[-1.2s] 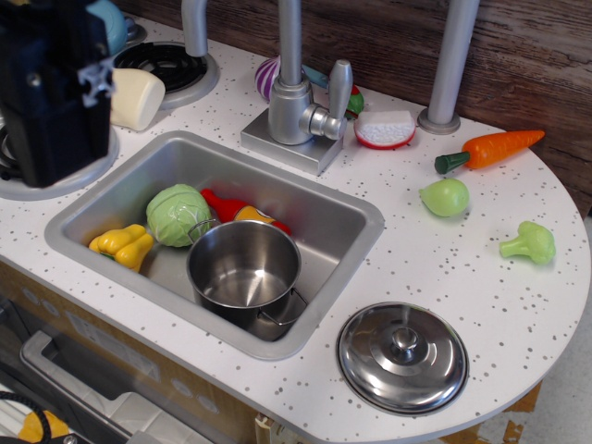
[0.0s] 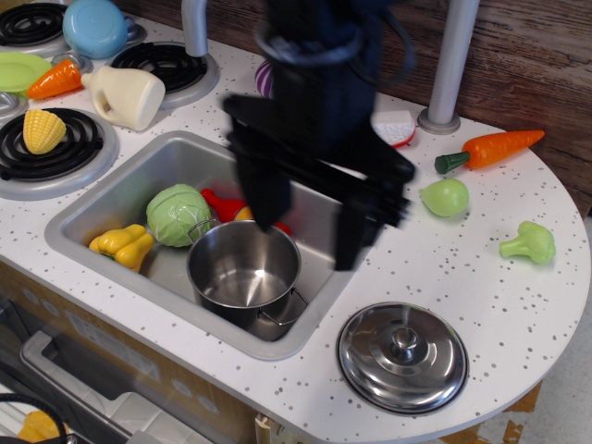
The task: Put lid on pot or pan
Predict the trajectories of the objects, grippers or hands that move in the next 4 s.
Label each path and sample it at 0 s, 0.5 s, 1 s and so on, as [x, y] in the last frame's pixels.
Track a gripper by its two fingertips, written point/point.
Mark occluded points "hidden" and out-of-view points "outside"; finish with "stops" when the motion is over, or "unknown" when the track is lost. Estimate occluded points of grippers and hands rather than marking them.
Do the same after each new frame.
round steel lid: [402, 357] [402, 357] [402, 357] [402, 357] [407, 359] [399, 365] [333, 298] [273, 245] [245, 238]
black robot gripper: [265, 229]/[345, 269] [311, 273]/[386, 311] [358, 316]/[426, 352] [366, 325]/[433, 361] [379, 336]/[434, 365] [381, 355]/[414, 370] [319, 287]/[343, 300] [263, 230]/[281, 244] [237, 222]/[252, 237]

